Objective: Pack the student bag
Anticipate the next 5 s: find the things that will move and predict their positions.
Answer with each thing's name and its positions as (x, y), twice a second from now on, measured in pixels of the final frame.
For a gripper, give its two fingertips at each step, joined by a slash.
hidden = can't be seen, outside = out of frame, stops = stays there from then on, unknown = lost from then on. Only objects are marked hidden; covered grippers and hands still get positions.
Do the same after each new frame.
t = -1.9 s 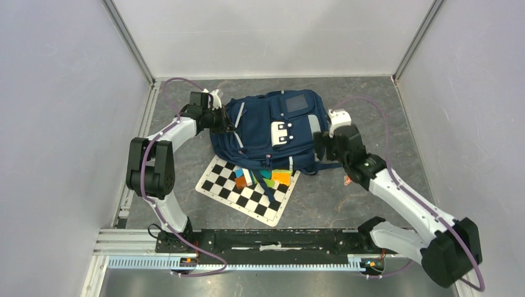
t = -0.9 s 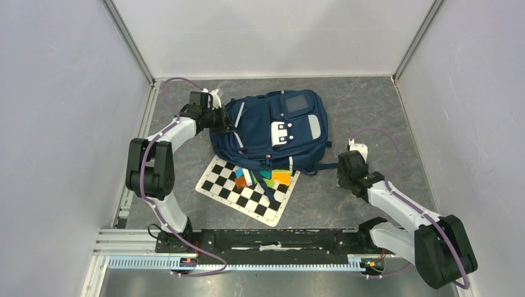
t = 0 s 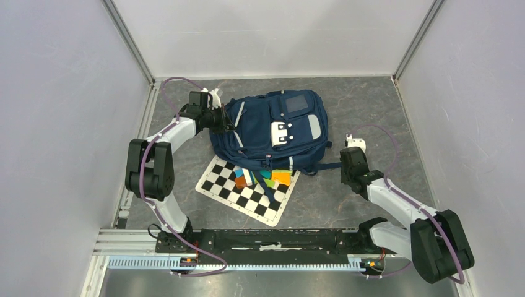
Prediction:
robot's right gripper: (348, 175)/(348, 175) (336, 171)/(336, 171) (284, 160)/(284, 160) (242, 138)/(242, 138) (238, 131)/(238, 131) (242, 127)/(242, 127) (241, 128)/(246, 127) (234, 124)/(252, 118) (236, 125)/(255, 119) (245, 126)/(264, 120) (242, 128)/(262, 117)

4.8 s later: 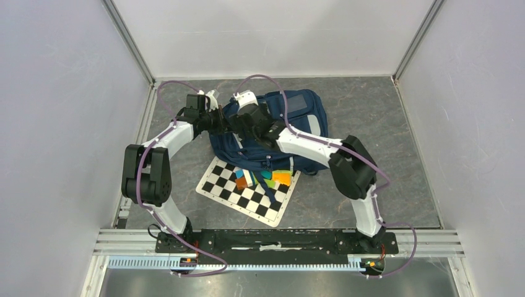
small blue and white sharpener: hidden hidden (355, 171) (355, 171) (355, 170) (356, 169) (357, 167) (360, 164) (301, 129) (241, 129) hidden
robot's right gripper: (242, 128)/(261, 119) (288, 131)/(310, 122) (351, 162)/(373, 167) (352, 169)/(364, 177) (353, 169)/(360, 177) (356, 169)/(361, 175) (359, 168)/(361, 170) (363, 163)/(363, 163) (308, 131)/(308, 131) (241, 129)/(241, 129) (237, 125)/(237, 125)

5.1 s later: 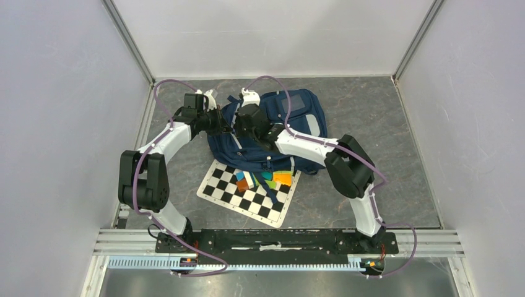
robot's right gripper: (236, 126)/(236, 126) (233, 124)/(233, 124) (238, 127)/(238, 127) (246, 124)/(246, 124) (247, 126)/(260, 122) (240, 133)/(254, 125) (251, 129)/(251, 129) (254, 126)/(254, 126) (246, 128)/(258, 123) (245, 113)/(251, 111) (239, 114)/(243, 113)

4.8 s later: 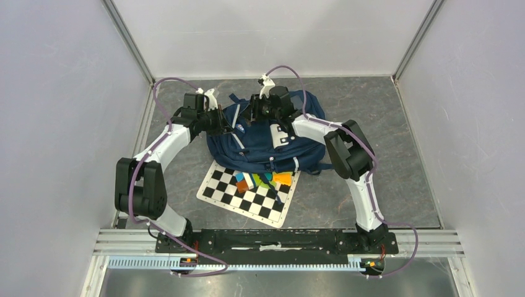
robot's right gripper: (241, 115)/(245, 114) (238, 112)/(241, 112) (238, 112)/(242, 112) (238, 113)/(241, 113) (234, 115)/(236, 115) (236, 122)/(236, 122) (252, 135)/(256, 133) (246, 137)/(259, 129) (243, 133)/(249, 130) (242, 139)/(248, 136) (251, 116)/(260, 115)

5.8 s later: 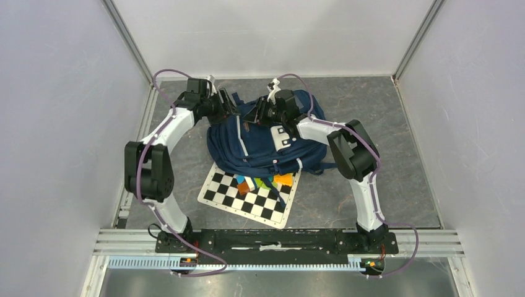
robot's left gripper: (228, 120)/(240, 114) (232, 117)/(240, 114) (235, 121)/(242, 119) (238, 123)/(238, 123) (236, 127)/(239, 126) (236, 130)/(236, 130) stops
robot's right gripper: (244, 119)/(248, 120) (242, 114)/(246, 116) (244, 113)/(247, 115) (242, 114)/(246, 116) (236, 119)/(239, 120) (236, 119)/(240, 120) (237, 120)/(240, 121) (239, 122)/(241, 122) (240, 124)/(241, 124) (234, 123)/(238, 124) (234, 126)/(234, 126)

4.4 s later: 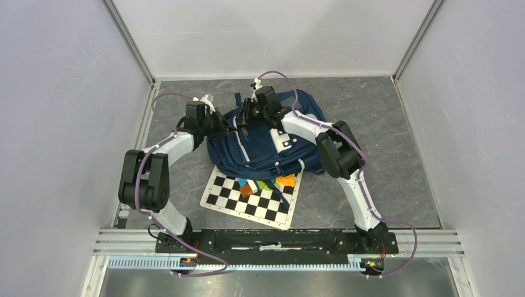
robot's left gripper: (237, 129)/(237, 129) (235, 132)/(235, 132) (232, 133)/(232, 133) (224, 123)/(232, 120) (227, 130)/(236, 127) (230, 130)/(231, 130) (224, 134)/(228, 133) (227, 139)/(227, 139) stops
robot's right gripper: (235, 123)/(238, 124) (233, 125)/(235, 125) (232, 128)/(232, 128) (233, 136)/(233, 136) (236, 148)/(236, 148) (234, 133)/(237, 132) (233, 126)/(243, 123) (231, 128)/(241, 125) (227, 134)/(234, 130) (228, 135)/(237, 130) (225, 134)/(231, 131)

